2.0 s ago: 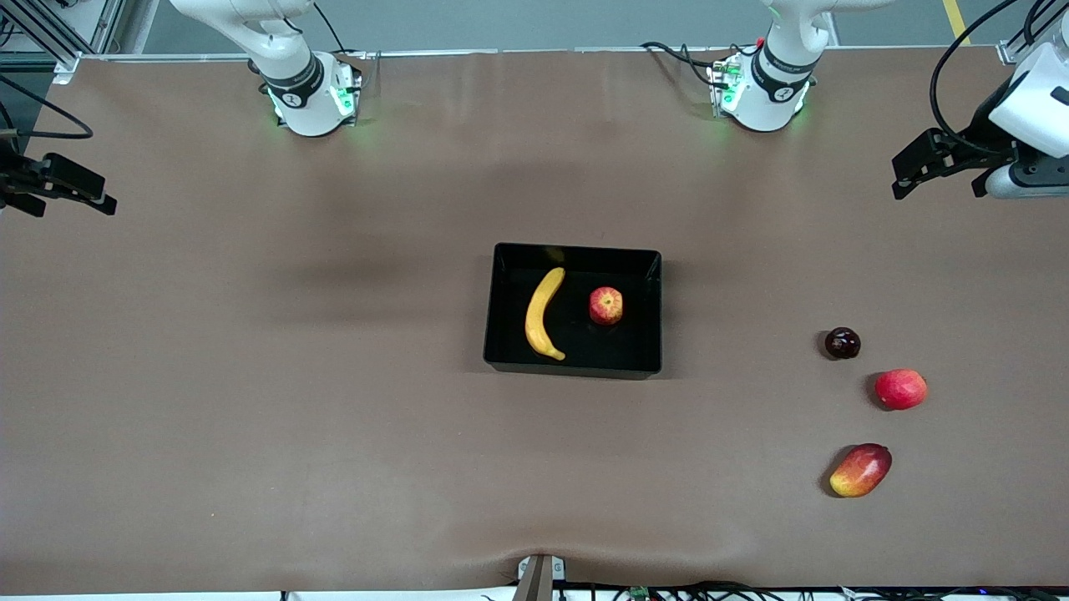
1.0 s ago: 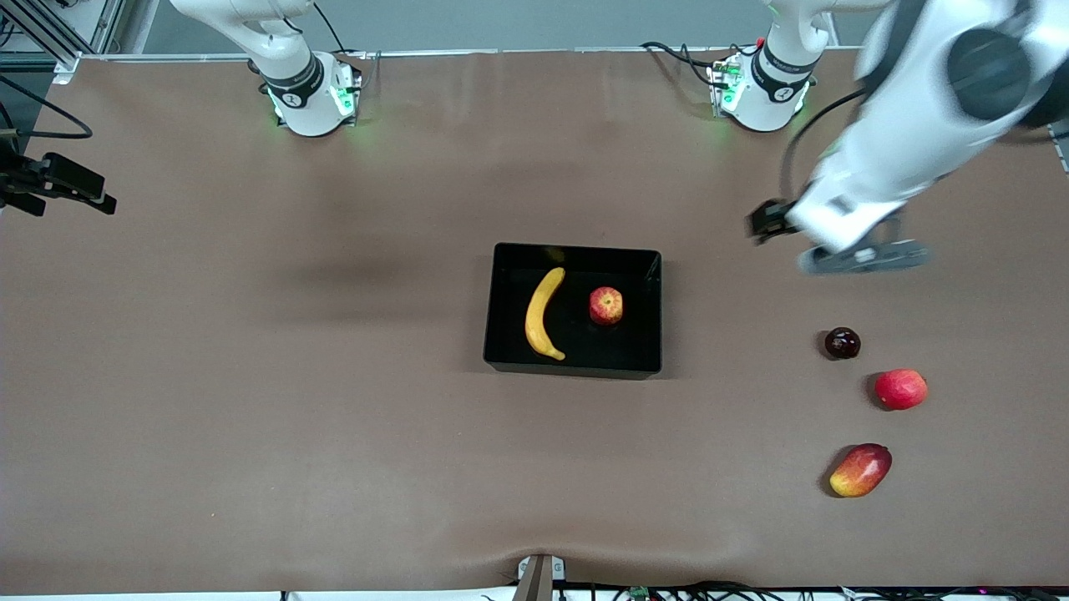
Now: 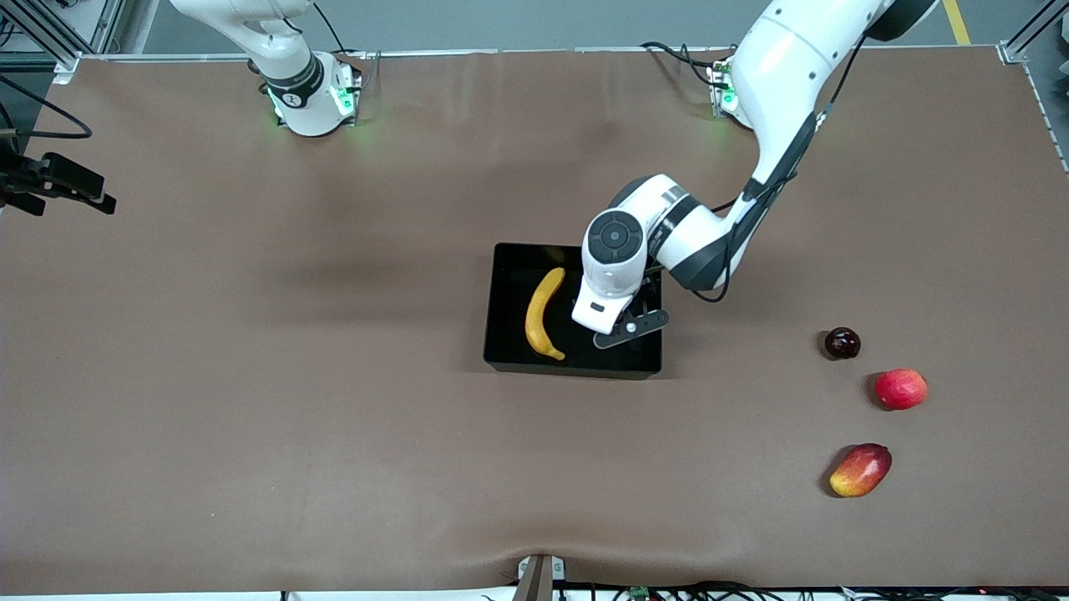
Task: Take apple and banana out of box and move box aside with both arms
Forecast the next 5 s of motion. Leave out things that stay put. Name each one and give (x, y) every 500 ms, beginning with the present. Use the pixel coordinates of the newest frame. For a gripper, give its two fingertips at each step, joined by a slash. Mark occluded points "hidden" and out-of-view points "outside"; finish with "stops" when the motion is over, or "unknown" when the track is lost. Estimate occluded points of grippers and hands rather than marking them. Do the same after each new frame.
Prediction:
small red-yellow apple: hidden hidden hidden (668, 324) (769, 351) (840, 386) (842, 397) stops
robot's left gripper: (590, 316)/(632, 300) (585, 316)/(621, 303) (584, 326)/(613, 313) (656, 337)/(692, 323) (768, 367)/(805, 357) (828, 398)/(863, 388) (830, 408)/(861, 398) (817, 414)/(862, 400) (725, 365)/(776, 356) (578, 313)/(626, 307) (525, 313)/(569, 308)

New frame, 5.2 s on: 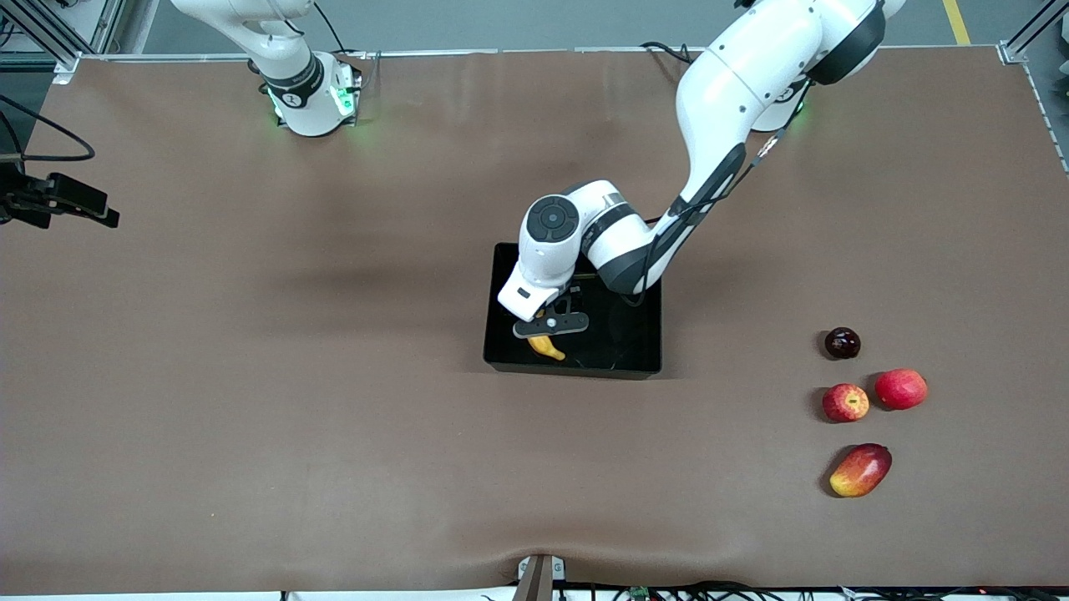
yellow banana: (543, 314) (544, 315) (548, 318) (613, 338) (723, 365) (781, 384) (794, 401) (785, 404) stops
black rectangular box: (573, 311) (575, 308) (576, 308) (576, 310) (576, 309) (576, 309) (576, 309) (573, 310) (540, 317) (431, 314) (321, 311)
robot's left gripper: (516, 316)/(560, 311) (525, 320)/(545, 318) (519, 329)/(537, 327) (570, 329)/(591, 327) (710, 370)/(732, 371) (762, 385)/(781, 391) (776, 401)/(795, 407) (766, 402)/(784, 408) (762, 404)/(806, 412) (827, 361)/(892, 366) (877, 291)/(954, 291)
robot's right gripper: (51, 222)/(115, 221) (69, 235)/(130, 234) (100, 247)/(160, 243) (176, 266)/(229, 265) (319, 278)/(373, 277) (416, 293)/(466, 292) (467, 301)/(513, 301) (486, 306)/(499, 306) (452, 306)/(455, 306) (317, 295)/(320, 295) (194, 289)/(197, 289)

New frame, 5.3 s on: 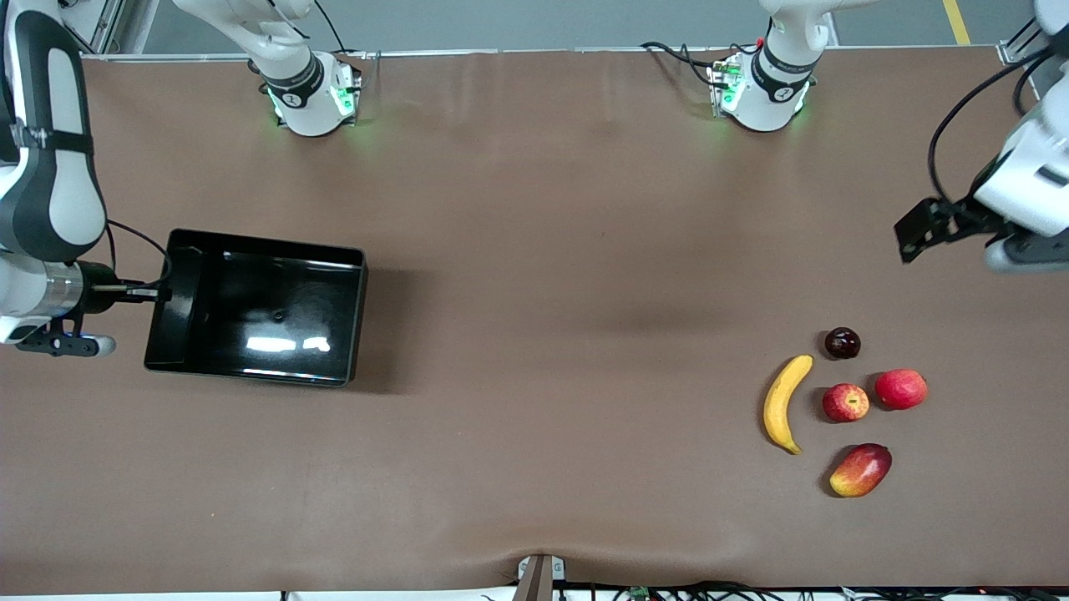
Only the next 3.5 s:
robot's left gripper: (904, 259)/(983, 255) (913, 205)/(990, 200) (911, 205)/(987, 199) (908, 206)/(983, 200) stops
robot's right gripper: (163, 294)/(166, 294) (155, 295)/(158, 295) (144, 299)/(160, 299) (64, 328)/(120, 316) (72, 309)/(136, 300) (63, 210)/(130, 211) (55, 216)/(119, 219) (53, 219)/(120, 221)

